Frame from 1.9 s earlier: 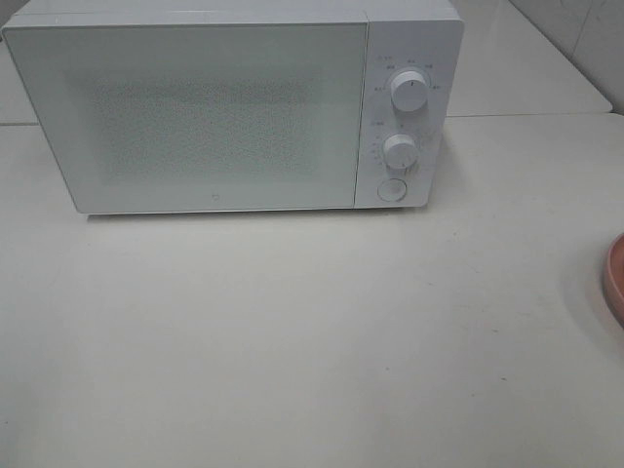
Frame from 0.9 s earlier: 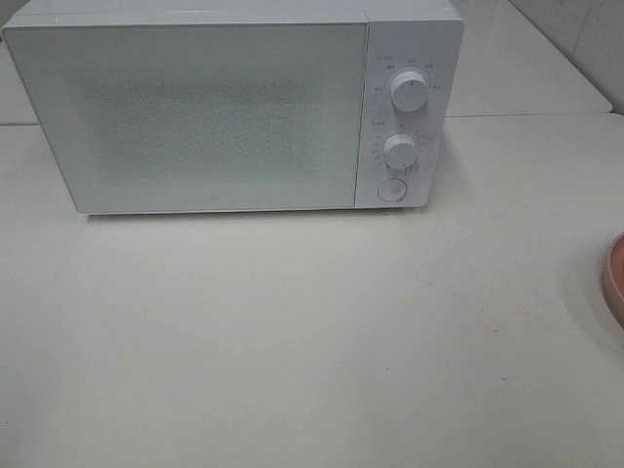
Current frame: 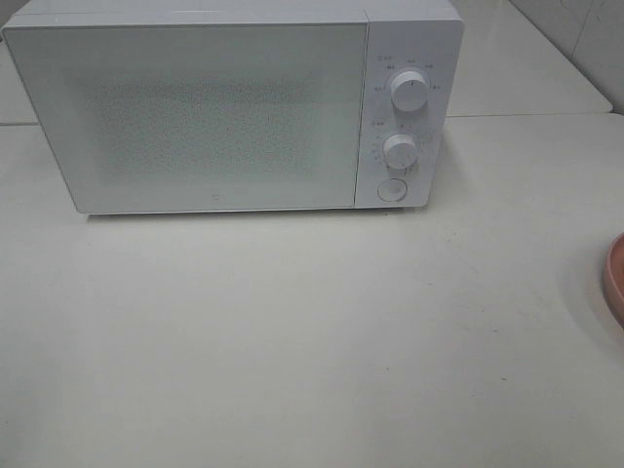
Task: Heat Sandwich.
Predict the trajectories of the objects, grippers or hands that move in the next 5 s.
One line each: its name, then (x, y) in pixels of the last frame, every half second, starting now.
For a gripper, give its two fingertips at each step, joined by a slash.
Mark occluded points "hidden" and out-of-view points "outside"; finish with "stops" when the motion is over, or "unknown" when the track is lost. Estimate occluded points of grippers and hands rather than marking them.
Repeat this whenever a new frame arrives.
black robot gripper: outside outside outside outside outside outside (538, 141)/(543, 141) (432, 178)/(436, 174) (408, 203)/(409, 198) (401, 198)/(403, 194) (391, 212)/(393, 207)

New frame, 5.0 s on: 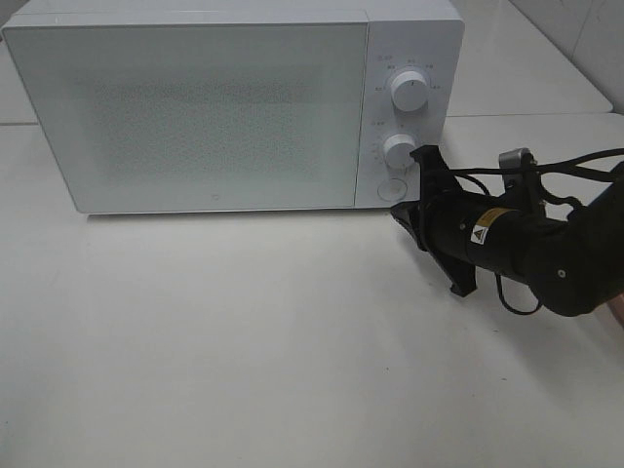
white microwave door: (200, 119) (200, 119) (200, 119) (200, 119) (200, 119) (192, 143) (155, 180) (106, 220) (101, 222) stops
black robot gripper: (391, 212)/(393, 207) (385, 201)/(387, 196) (387, 195)/(389, 191) (388, 190)/(390, 186) (383, 189)/(385, 185) (380, 190)/(382, 186) (379, 190)/(381, 186) (379, 190)/(381, 186) (379, 190)/(381, 186) (381, 189)/(383, 185) (410, 187)/(412, 183)

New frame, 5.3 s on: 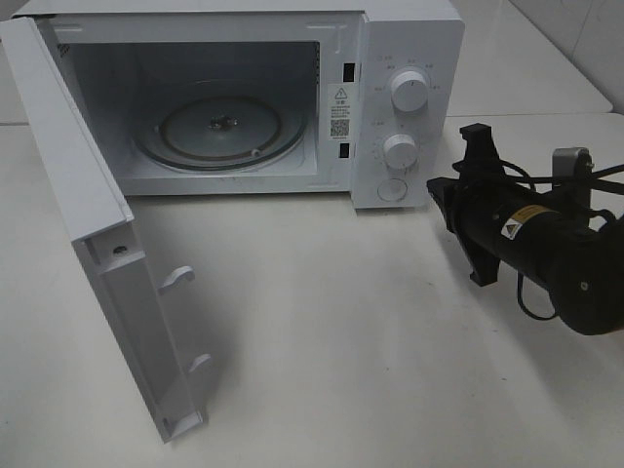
black robot gripper: (427, 185)/(429, 181) (434, 180)/(437, 176) (450, 202)/(454, 199) (477, 206)/(490, 202) (500, 180)/(553, 171) (564, 160)/(612, 154) (599, 180)/(622, 177) (585, 230)/(622, 227) (565, 281)/(622, 276) (560, 308)/(622, 301) (580, 306)/(622, 302)

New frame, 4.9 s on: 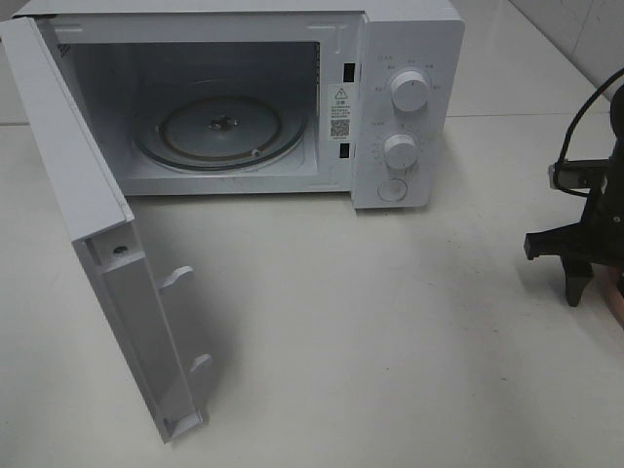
pink plate: (618, 280) (618, 280) hidden hidden hidden hidden hidden hidden (545, 222) (459, 248) (374, 275)
sandwich: hidden hidden hidden hidden hidden hidden hidden hidden (549, 210) (457, 237) (367, 263)
black robot gripper: (573, 305)/(622, 301) (605, 309)/(620, 303) (610, 311)/(622, 306) (616, 313)/(622, 308) (620, 286)/(622, 281) (622, 260)/(622, 254) (622, 260)/(622, 248) (610, 249)/(610, 222) (572, 237)/(574, 197) (494, 242)/(494, 202) (412, 259)/(405, 222)

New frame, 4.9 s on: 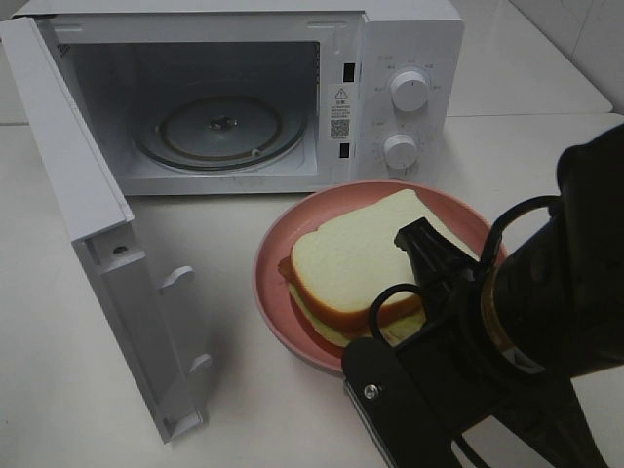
pink plate: (382, 280) (343, 257) (309, 214) (251, 181) (230, 160) (216, 131) (211, 115) (212, 110) (218, 105) (224, 99) (230, 93)
sandwich: (375, 267) (335, 247) (303, 203) (246, 174) (227, 152) (217, 123) (214, 106) (215, 103) (222, 98) (227, 94) (233, 86)
black robot gripper: (417, 263)/(409, 226) (392, 242)/(385, 207) (352, 197)/(345, 164) (291, 164)/(284, 135) (268, 141)/(261, 116) (248, 115)/(242, 91) (240, 99)/(234, 76) (239, 97)/(233, 76) (242, 95)/(238, 73) (246, 92)/(243, 71) (253, 88)/(251, 67)

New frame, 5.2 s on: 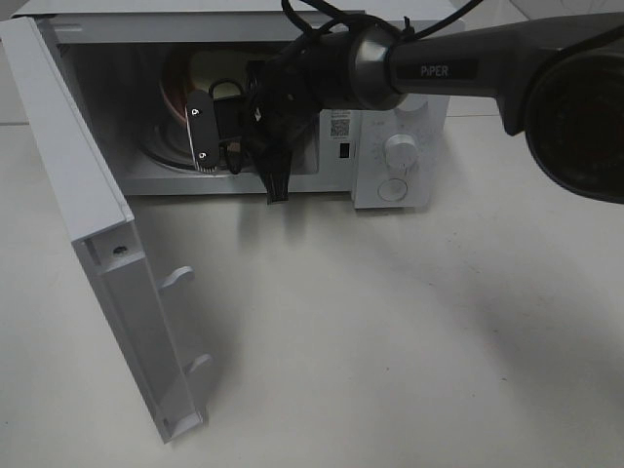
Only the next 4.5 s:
pink plate: (233, 90) (232, 100) (231, 110) stops
sandwich: (237, 82) (236, 92) (235, 103) stops
black robot gripper: (256, 86)/(255, 64) (258, 101)/(258, 79) (260, 117)/(260, 94) (261, 138)/(263, 97) (259, 191)/(268, 100) (301, 220)/(342, 125) (346, 213)/(413, 158) (371, 205)/(451, 178) outside outside

